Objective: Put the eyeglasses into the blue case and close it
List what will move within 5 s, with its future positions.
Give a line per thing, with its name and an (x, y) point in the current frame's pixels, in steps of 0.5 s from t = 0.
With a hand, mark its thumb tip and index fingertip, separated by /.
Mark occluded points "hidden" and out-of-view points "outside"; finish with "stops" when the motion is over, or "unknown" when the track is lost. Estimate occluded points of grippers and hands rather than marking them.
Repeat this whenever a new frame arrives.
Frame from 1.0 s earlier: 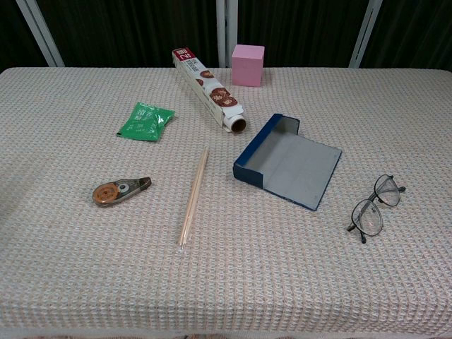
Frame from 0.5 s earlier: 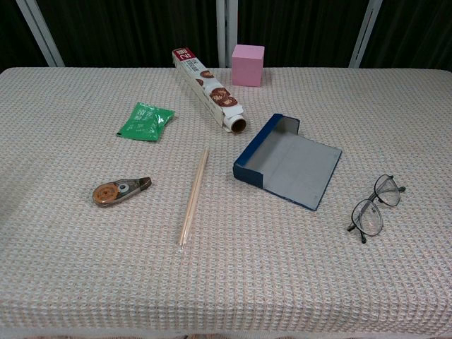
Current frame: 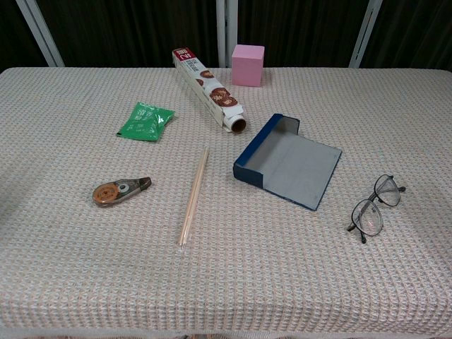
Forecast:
wire-frame eyeglasses: (376, 207) (376, 207) (376, 207) (376, 207) (375, 206) (375, 203) (355, 184) (300, 155) (280, 151) (274, 152) (275, 153)
robot hand: outside (440, 209)/(367, 157) (404, 208)/(358, 179) (390, 206)/(365, 190) (381, 201)/(370, 194) (374, 196)/(371, 194) (359, 179)/(355, 176) (305, 151)/(301, 148) (283, 149)/(278, 145) (288, 154)/(268, 139) (334, 177)/(278, 124)

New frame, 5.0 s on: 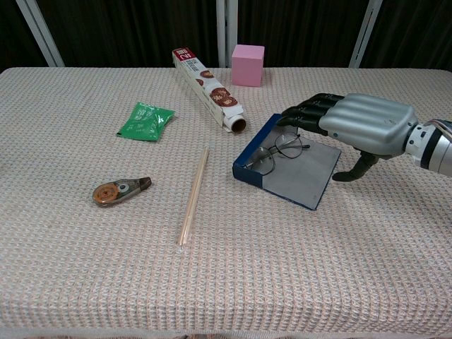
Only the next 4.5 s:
wire-frame eyeglasses: (275, 153) (275, 153) (266, 149) (251, 139) (251, 139) (294, 152) (347, 169) (335, 169) (327, 167) hidden
blue glasses case: (285, 161) (285, 161) (275, 157) (255, 143) (252, 141) (296, 152) (349, 169) (335, 170) (326, 167) (325, 167)
robot hand: (334, 177)/(278, 124) (334, 186)/(284, 138) (313, 183)/(266, 132) (285, 162)/(256, 139) (277, 155)/(264, 151) (326, 159)/(319, 158) (372, 168)/(361, 161) (342, 165)/(330, 153) (332, 165)/(307, 135) (332, 167)/(290, 111)

